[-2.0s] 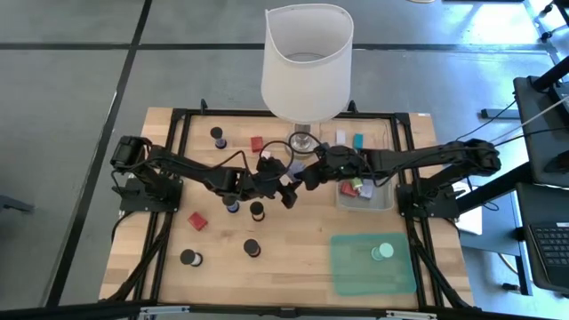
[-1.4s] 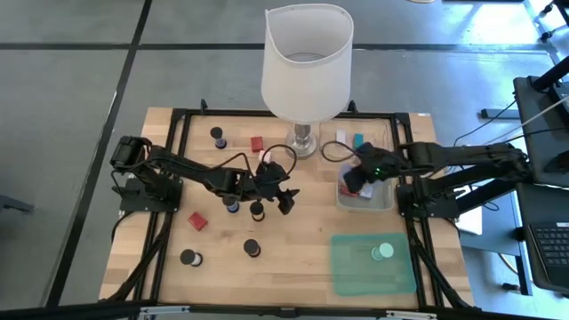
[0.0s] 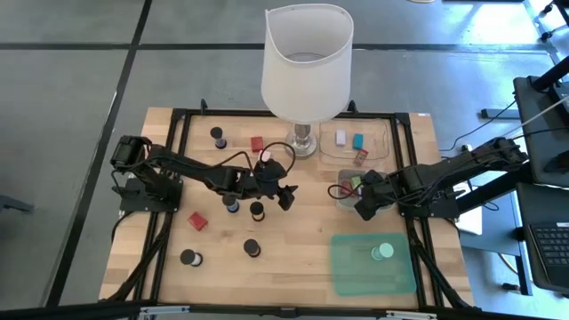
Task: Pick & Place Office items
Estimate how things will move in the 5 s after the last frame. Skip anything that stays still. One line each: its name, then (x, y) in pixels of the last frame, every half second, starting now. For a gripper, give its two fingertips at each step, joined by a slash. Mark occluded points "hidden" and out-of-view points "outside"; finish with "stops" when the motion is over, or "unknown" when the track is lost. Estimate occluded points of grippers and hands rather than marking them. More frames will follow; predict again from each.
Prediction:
robot's left gripper: (287, 175)/(297, 186) (287, 175)/(297, 185) (286, 170)/(297, 180) (260, 183)/(272, 191) (236, 180)/(250, 184) (234, 173)/(249, 176) (231, 203)/(238, 216) (220, 201)/(228, 215) (215, 198)/(222, 212) stops
robot's right gripper: (364, 202)/(368, 198) (361, 199)/(368, 192) (357, 201)/(367, 191) (355, 195)/(365, 183) (354, 189)/(364, 177) (354, 189)/(364, 177) (350, 188)/(361, 177) (345, 188)/(355, 177) (344, 187)/(355, 176) (344, 189)/(356, 181) (344, 191)/(354, 184)

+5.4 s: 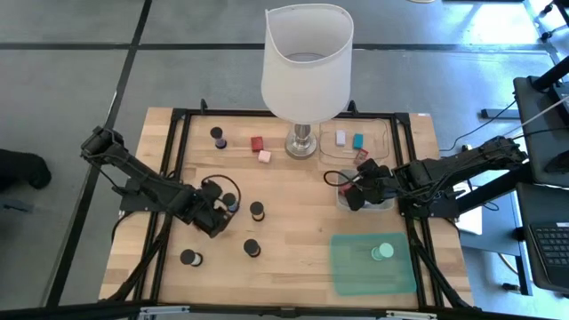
black-capped bottle: (252, 248) (252, 248) (252, 248) (252, 248) (252, 248) (252, 248) (252, 248) (252, 248) (253, 248) (269, 239) (295, 234)
robot's left gripper: (210, 202)/(222, 211) (227, 213)/(239, 218) (242, 229)/(251, 239) (250, 230)/(256, 244) (257, 234)/(256, 257) (240, 234)/(236, 256) (249, 235)/(246, 257) (255, 235)/(254, 256) (258, 237)/(258, 254) (269, 233)/(269, 247) (312, 226)/(312, 240)

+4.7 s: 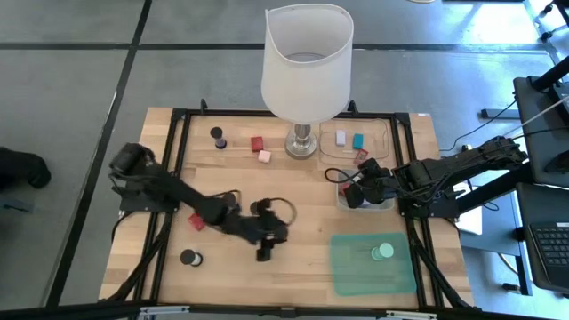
black-capped bottle: (280, 233) (304, 234) (312, 235) stops
black-capped tan bottle: (257, 212) hidden hidden hidden hidden (257, 212) (257, 212) (257, 212) (257, 212) (257, 212) (269, 212)
robot's left gripper: (288, 226)/(288, 239) (317, 224)/(318, 238) (316, 224)/(317, 238) (317, 225)/(318, 239) (317, 217)/(319, 237) (270, 191)/(273, 212) (254, 199)/(258, 218) (255, 197)/(259, 216) (257, 198)/(262, 217) (258, 201)/(262, 218) (263, 206)/(266, 218)

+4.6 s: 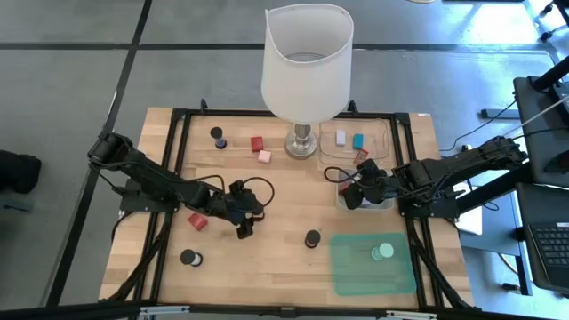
black-capped tan bottle: (257, 212) (272, 212) (293, 211) (307, 212) stops
robot's left gripper: (259, 202)/(262, 217) (268, 207)/(270, 219) (298, 198)/(302, 211) (307, 202)/(311, 213) (309, 204)/(313, 216) (309, 203)/(313, 215) (308, 203)/(312, 214) (308, 202)/(312, 214) (310, 198)/(314, 213) (270, 180)/(277, 196) (217, 183)/(229, 196)

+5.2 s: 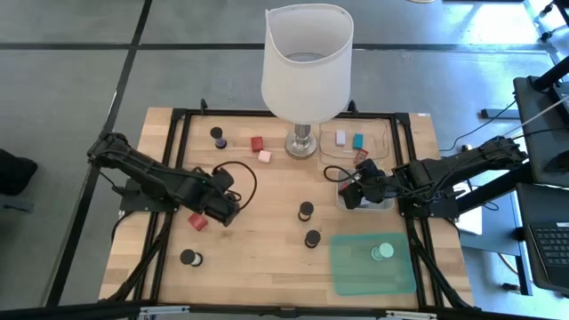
black-capped blue bottle: hidden hidden hidden hidden hidden hidden (279, 227) (282, 227) (287, 228) (291, 229) (292, 229)
robot's left gripper: (217, 186)/(229, 199) (219, 187)/(232, 201) (223, 192)/(236, 205) (226, 190)/(238, 203) (229, 192)/(239, 204) (239, 200)/(245, 209) (271, 216)/(273, 227) (291, 225)/(292, 238) (294, 224)/(295, 237) (296, 219)/(297, 234) (281, 200)/(285, 218)

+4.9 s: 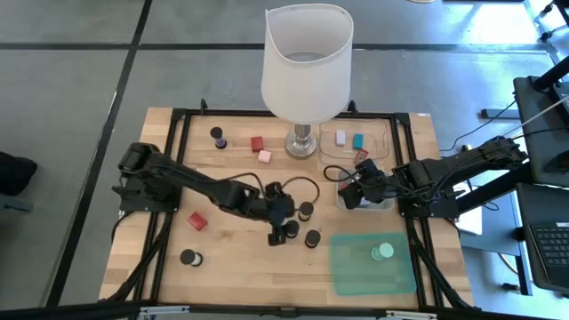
robot's left gripper: (292, 206)/(294, 224) (233, 205)/(243, 219) (192, 225)/(208, 236) (179, 241)/(198, 250) (182, 251)/(200, 259) (189, 255)/(205, 263) (196, 251)/(206, 256) (234, 224)/(241, 233) (275, 221)/(280, 233) (288, 238)/(294, 249) (302, 248)/(309, 258)

